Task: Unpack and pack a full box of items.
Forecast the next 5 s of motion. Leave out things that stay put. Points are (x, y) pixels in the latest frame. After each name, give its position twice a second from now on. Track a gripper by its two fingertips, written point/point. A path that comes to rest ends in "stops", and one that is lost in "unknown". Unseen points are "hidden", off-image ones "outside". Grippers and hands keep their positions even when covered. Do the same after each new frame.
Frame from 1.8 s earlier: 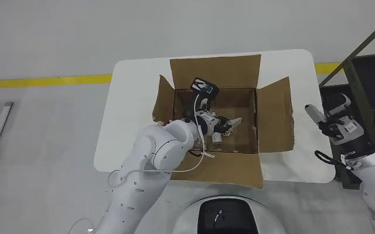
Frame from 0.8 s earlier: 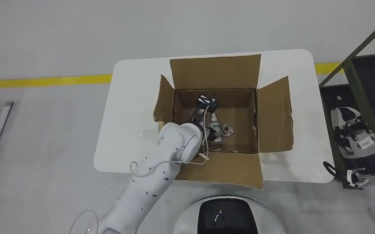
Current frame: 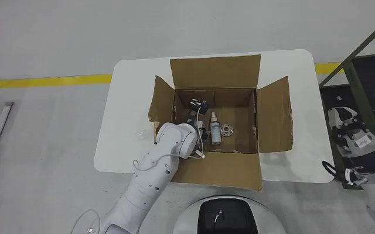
cardboard box: (217, 121) (217, 121) (217, 121) (218, 121) (220, 121) (225, 120) stops
clear plastic water bottle: (201, 129) (204, 127) (207, 121) (194, 104) (181, 88) (149, 86) (142, 117) (155, 138) (157, 139) (156, 144) (157, 148)
robot's left gripper: (188, 124)/(211, 134) (190, 124)/(210, 134) (197, 117)/(212, 124) (194, 102)/(212, 108) (179, 80)/(199, 85) (128, 73)/(149, 73) (136, 118)/(153, 119) (151, 135)/(167, 138) (151, 135)/(167, 138) (148, 141)/(163, 143) (149, 144)/(164, 144)
robot's right gripper: (331, 107)/(331, 107) (327, 106)/(327, 106) (313, 106)/(323, 102) (285, 114)/(292, 111) (288, 113)/(288, 113) (297, 112)/(297, 112) (313, 107)/(340, 96) (318, 107)/(347, 93) (334, 94)/(334, 94) (334, 95)/(335, 95) (323, 99)/(324, 99)

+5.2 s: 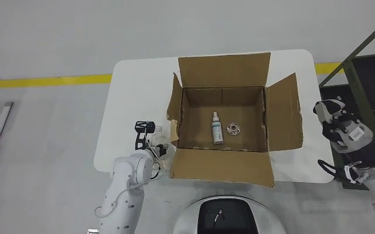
robot's right gripper: (317, 101)/(317, 101) (274, 108)/(274, 107) (248, 107)/(249, 107) (234, 108)/(234, 108) (225, 108)/(226, 108) (222, 115)/(222, 115) (214, 122)/(217, 121) (211, 124)/(226, 118) (203, 129)/(231, 118) (205, 131)/(225, 121) (210, 130)/(219, 125)

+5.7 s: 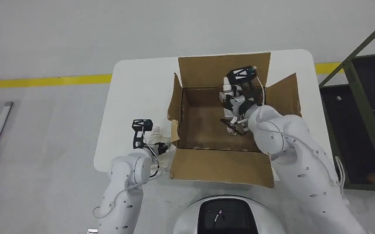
small white spray bottle: (229, 98) (291, 80) (315, 117) (304, 152) (296, 152) (292, 152) (290, 152) hidden hidden hidden hidden
robot's right gripper: (221, 95)/(231, 93) (297, 60)/(308, 60) (305, 114)/(317, 115) (289, 144)/(300, 144) (282, 147)/(296, 146) (282, 139)/(312, 138) (340, 77)/(341, 77) (262, 81)/(262, 81) (230, 116)/(234, 113) (222, 132)/(245, 114) (224, 130)/(238, 119)

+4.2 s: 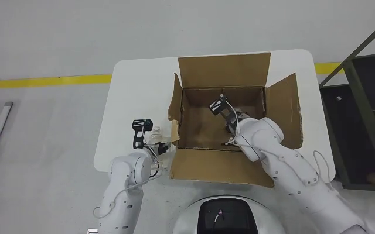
round metal flange: (233, 129) hidden hidden hidden hidden hidden hidden hidden (231, 88) (266, 76) (308, 88)
robot's right gripper: (225, 123)/(239, 114) (222, 133)/(241, 118) (223, 128)/(236, 117) (224, 132)/(237, 120) (228, 134)/(240, 123) (227, 132)/(239, 122) (228, 131)/(236, 124) (224, 123)/(229, 119) (225, 91)/(230, 90) (268, 72)/(268, 73) (332, 69)/(333, 70)

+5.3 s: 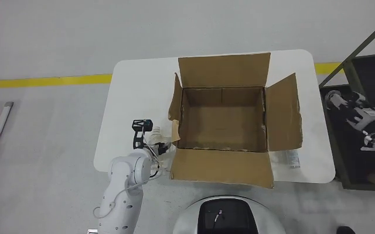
round metal flange: (333, 99) hidden (303, 146) stops
robot's left gripper: (140, 144)/(172, 144) (140, 144)/(172, 144) (140, 144)/(172, 144) (140, 144)/(172, 144) (140, 144)/(172, 144) (140, 144)/(172, 144) (140, 144)/(172, 144) (139, 142)/(171, 141) (124, 137)/(158, 135) (132, 147)/(165, 149) (138, 151)/(169, 154)
robot's right gripper: (334, 97)/(341, 98) (306, 137)/(313, 137) (303, 144)/(310, 144) (300, 146)/(308, 145) (297, 146)/(311, 145) (312, 101)/(331, 104) (321, 90)/(321, 90) (318, 86)/(318, 86) (317, 85)/(317, 85) (313, 84)/(313, 84) (317, 84)/(317, 85)

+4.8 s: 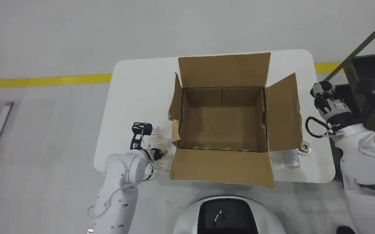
clear plastic water bottle: (156, 149) (156, 149) (144, 113) (143, 84) (187, 82) (212, 82) (220, 95) (217, 107) (207, 114) (202, 119) (203, 120)
robot's left gripper: (136, 148)/(168, 152) (144, 152)/(168, 154) (129, 132)/(147, 130) (137, 81)/(158, 82) (200, 87)/(220, 91) (198, 86)/(219, 90) (222, 97)/(243, 101) (202, 116)/(221, 118) (200, 119)/(218, 121) (191, 125)/(208, 125) (195, 125)/(211, 126)
robot's right gripper: (315, 84)/(316, 84) (319, 85)/(319, 85) (321, 83)/(322, 83) (316, 84)/(316, 84) (326, 86)/(326, 86) (327, 88)/(327, 88) (322, 85)/(322, 85) (327, 87)/(327, 87) stops

